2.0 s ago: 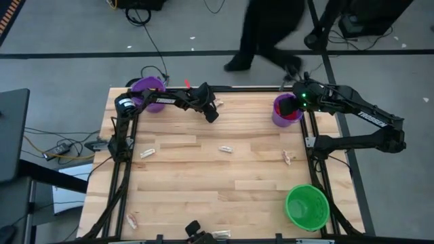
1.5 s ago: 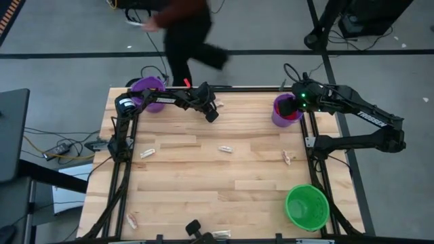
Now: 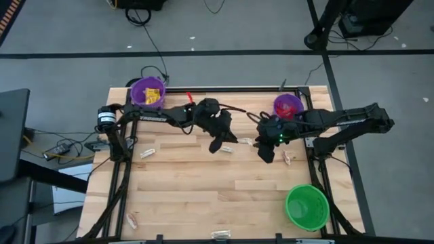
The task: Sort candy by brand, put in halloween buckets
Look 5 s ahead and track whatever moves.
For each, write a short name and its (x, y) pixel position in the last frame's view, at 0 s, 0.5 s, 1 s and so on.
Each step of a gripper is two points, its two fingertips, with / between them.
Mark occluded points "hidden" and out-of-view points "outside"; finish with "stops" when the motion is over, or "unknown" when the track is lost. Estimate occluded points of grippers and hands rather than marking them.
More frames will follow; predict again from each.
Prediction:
white wrapped candy: (245, 141) (250, 137) (252, 141) (252, 145) (256, 149) (272, 164) (291, 183) (302, 196) (302, 202) (302, 207) (302, 208)
robot's left gripper: (238, 142)/(238, 142) (245, 138)/(245, 138) (245, 146)/(245, 146) (246, 149)/(246, 149) (246, 148)/(246, 150) (246, 143)/(247, 148) (248, 136)/(250, 141) (256, 137)/(257, 141) (256, 133)/(257, 137) (254, 137)/(255, 140) (251, 139)/(252, 142)
robot's right gripper: (254, 146)/(256, 141) (257, 142)/(259, 136) (260, 144)/(261, 137) (258, 147)/(259, 144) (261, 147)/(261, 147) (276, 164)/(276, 164) (300, 185)/(300, 185) (313, 195)/(313, 192) (283, 161)/(286, 154) (288, 157)/(292, 152) (290, 160)/(294, 155)

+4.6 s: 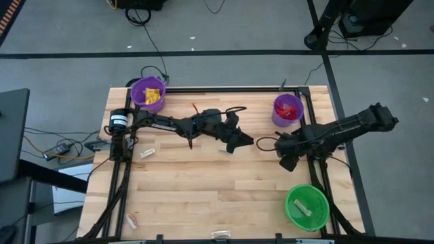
robot's left gripper: (253, 140)/(254, 143) (251, 140)/(251, 142) (243, 142)/(244, 145) (237, 146)/(238, 149) (232, 151)/(234, 153) (227, 151)/(228, 155) (225, 158)/(225, 162) (217, 152)/(216, 158) (222, 149)/(220, 159) (223, 146)/(223, 150) (225, 139)/(225, 139)
robot's right gripper: (291, 158)/(295, 152) (289, 162)/(293, 157) (289, 164)/(293, 160) (288, 164)/(290, 161) (288, 164)/(288, 164) (283, 167)/(283, 167) (311, 199)/(311, 199) (310, 204)/(311, 201) (297, 198)/(301, 191) (289, 195)/(294, 190) (293, 197)/(296, 191)

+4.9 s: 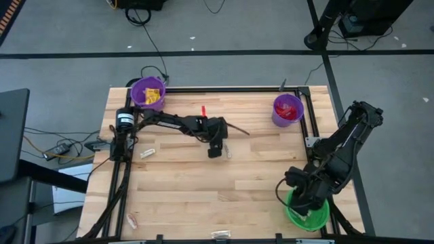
robot's left gripper: (222, 142)/(222, 142) (232, 139)/(232, 139) (228, 143)/(227, 147) (226, 143)/(225, 147) (225, 146)/(225, 147) (226, 141)/(225, 143) (233, 146)/(231, 151) (230, 145)/(227, 151) (225, 135)/(224, 141) (221, 145)/(218, 149) (224, 142)/(221, 146)
robot's right gripper: (293, 199)/(296, 193) (291, 188)/(293, 181) (288, 189)/(291, 183) (280, 184)/(284, 180) (276, 183)/(280, 178) (275, 183)/(279, 177) (275, 183)/(278, 177) (274, 183)/(278, 178) (272, 181)/(276, 176) stops

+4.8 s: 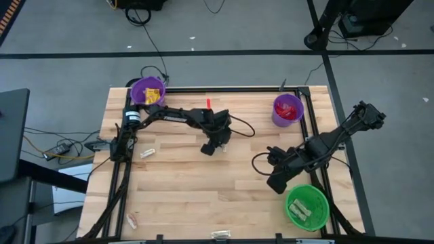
white wrapped candy: (225, 145) (227, 144) hidden hidden hidden hidden (239, 167) (249, 168) (262, 168) (275, 169) (275, 169)
robot's left gripper: (224, 142)/(221, 147) (225, 141)/(223, 146) (227, 138)/(224, 143) (226, 140)/(223, 144) (225, 142)/(223, 145) (225, 146)/(224, 146) (234, 161)/(234, 162) (250, 183)/(250, 184) (269, 182)/(270, 182) (276, 173)/(276, 173) (272, 167)/(272, 168)
robot's right gripper: (272, 179)/(276, 173) (269, 174)/(273, 169) (268, 172)/(271, 167) (267, 173)/(270, 167) (266, 173)/(269, 168) (270, 173)/(271, 167) (277, 184)/(278, 176) (271, 178)/(273, 170) (277, 183)/(277, 175) (279, 174)/(280, 167) (266, 176)/(268, 168)

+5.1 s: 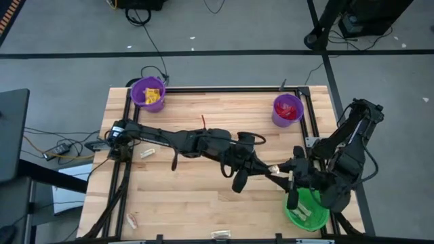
white wrapped candy: (274, 169) (265, 169) (263, 165) (265, 166) (284, 182) (299, 197) (295, 204) (294, 205) hidden hidden hidden
robot's left gripper: (271, 170)/(271, 171) (262, 170)/(262, 171) (261, 163)/(261, 164) (257, 162)/(257, 163) (237, 151)/(237, 156) (235, 152)/(235, 158) (220, 158)/(221, 164) (207, 150)/(208, 155) (220, 195)/(220, 200) (208, 200)/(207, 205) (186, 183)/(186, 184)
robot's right gripper: (266, 174)/(267, 166) (271, 171)/(272, 164) (265, 169)/(266, 163) (263, 163)/(263, 162) (273, 168)/(273, 167) (303, 195)/(303, 195) (298, 207)/(301, 202) (299, 211)/(304, 205) (277, 219)/(278, 213) (251, 218)/(253, 211) (238, 226)/(238, 218)

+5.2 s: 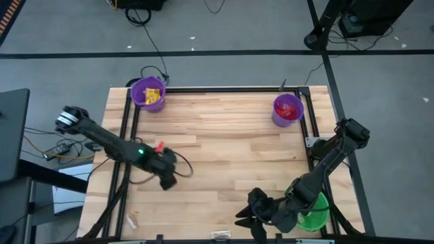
white wrapped candy: hidden hidden hidden hidden (203, 142) (209, 146) (209, 146) (217, 152) (243, 164) (288, 183) (299, 197)
robot's left gripper: (171, 173)/(172, 173) (147, 151)/(153, 158) (146, 150)/(153, 157) (167, 155)/(168, 155) (206, 140)/(206, 141) (212, 143)/(212, 143) (212, 144)/(212, 144) (212, 145)/(212, 147) (205, 145)/(202, 147) (211, 154)/(208, 157) (213, 152)/(212, 154)
robot's right gripper: (235, 222)/(236, 215) (217, 194)/(219, 189) (208, 184)/(210, 180) (211, 185)/(213, 180) (216, 182)/(220, 177) (213, 158)/(219, 152) (207, 152)/(212, 147) (210, 154)/(211, 154) (246, 166)/(246, 166) (291, 186)/(291, 186) (305, 203)/(306, 203)

